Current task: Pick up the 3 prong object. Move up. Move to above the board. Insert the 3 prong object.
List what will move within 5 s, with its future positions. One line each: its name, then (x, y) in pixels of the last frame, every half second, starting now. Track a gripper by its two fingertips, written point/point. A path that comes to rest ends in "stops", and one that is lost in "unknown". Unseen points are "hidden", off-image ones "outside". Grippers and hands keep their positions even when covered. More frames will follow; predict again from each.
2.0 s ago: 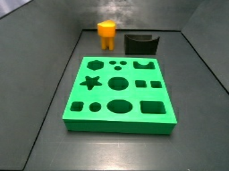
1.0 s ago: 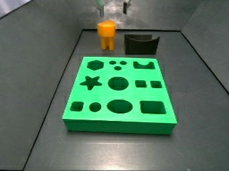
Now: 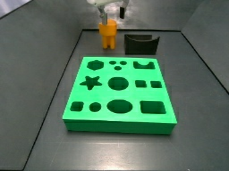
orange three-prong object: (108, 33) (108, 33) (108, 33) (108, 33) (108, 33) (109, 32) (110, 31) (110, 23) (110, 16) hidden hidden
gripper: (122, 19)/(107, 24) (118, 22)/(104, 27) (114, 24)/(100, 29) (114, 25)/(100, 31) (110, 31)/(104, 33) (111, 29)/(105, 32) (111, 28)/(105, 31) (111, 20)/(105, 22) (111, 7)/(104, 9) outside outside

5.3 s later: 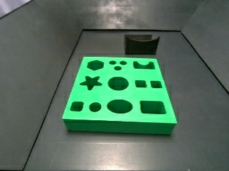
orange three-prong object: hidden (109, 0) (110, 0) (111, 0) (110, 0) (108, 1) (108, 3) (108, 6) (106, 10) (104, 15) (104, 20)
gripper: outside outside outside outside outside outside outside (121, 1)/outside (118, 10)/(109, 6) (115, 18)/(110, 13) (112, 25)/(112, 19)

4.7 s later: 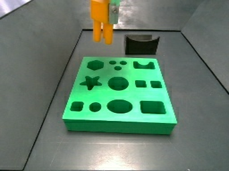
orange three-prong object: (104, 17) (104, 23) (111, 27) (122, 34) (125, 38) (123, 42) (122, 44) stops
gripper: (113, 21)/(111, 15) (110, 28)/(113, 22) (113, 32)/(118, 26) (127, 39)/(132, 33) (126, 43)/(133, 37) (124, 48)/(132, 42) (123, 49)/(131, 43) (123, 51)/(130, 45) (123, 51)/(130, 45) (123, 51)/(130, 45) (124, 50)/(131, 44)

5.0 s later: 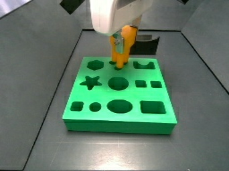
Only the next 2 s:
orange three-prong object: (122, 45) (122, 45) (121, 46) (118, 50) (116, 52)
gripper: (124, 50)/(131, 44) (124, 52)/(130, 46) (123, 52)/(129, 45) (120, 51)/(127, 45) (116, 60)/(123, 53)

